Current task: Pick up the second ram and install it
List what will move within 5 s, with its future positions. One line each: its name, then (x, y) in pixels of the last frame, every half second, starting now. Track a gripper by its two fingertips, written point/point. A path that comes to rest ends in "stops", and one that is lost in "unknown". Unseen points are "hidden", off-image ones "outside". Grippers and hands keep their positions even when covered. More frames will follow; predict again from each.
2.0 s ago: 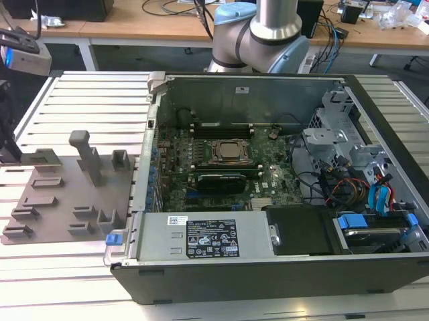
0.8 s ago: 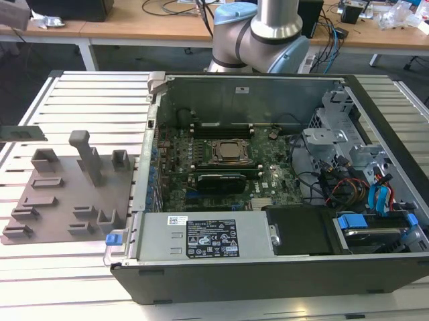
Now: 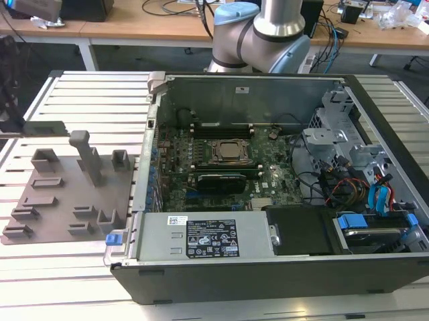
green RAM stick: (12, 130) (37, 130) (76, 130) (105, 130) (136, 130) (165, 129) (191, 129) (214, 130) (225, 130) (232, 130) (238, 130)
gripper: (21, 127)/(20, 129) (51, 128)/(50, 130) (80, 128)/(80, 129) (107, 128)/(107, 129) (146, 127)/(146, 129) (169, 126)/(169, 128) (196, 126)/(196, 128) (220, 127)/(220, 128) (233, 129)/(234, 130) (244, 130)/(245, 132) (248, 128)/(248, 129)

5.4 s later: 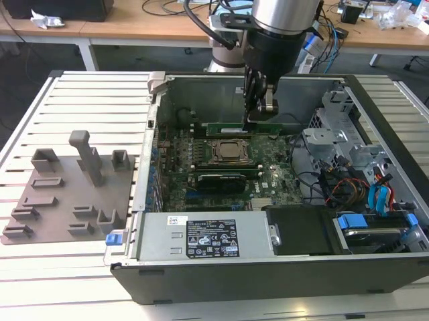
green RAM stick: (244, 130) (243, 133) (242, 136) (241, 139) (240, 142) (239, 145) (238, 150) (236, 155) (232, 159) (229, 162) (227, 163)
gripper: (247, 127)/(247, 128) (247, 127)/(247, 128) (247, 127)/(247, 128) (244, 132)/(245, 133) (243, 138)/(243, 139) (242, 143)/(242, 145) (241, 148)/(242, 149) (240, 153)/(240, 155) (234, 157)/(234, 159) (231, 160)/(231, 161) (230, 162)/(230, 163)

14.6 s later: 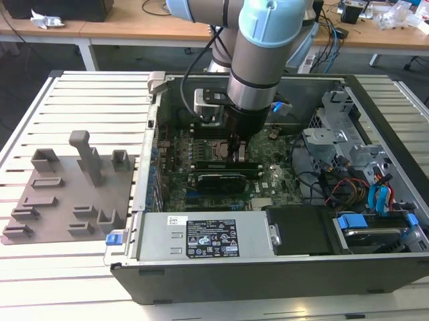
gripper: (230, 165)/(230, 166) (231, 161)/(231, 165) (233, 147)/(233, 148) (233, 146)/(233, 146) (245, 150)/(245, 150) (250, 159)/(250, 159) (250, 162)/(250, 162) (245, 157)/(245, 157) (222, 158)/(222, 158) (208, 161)/(208, 161) (206, 162)/(206, 162)

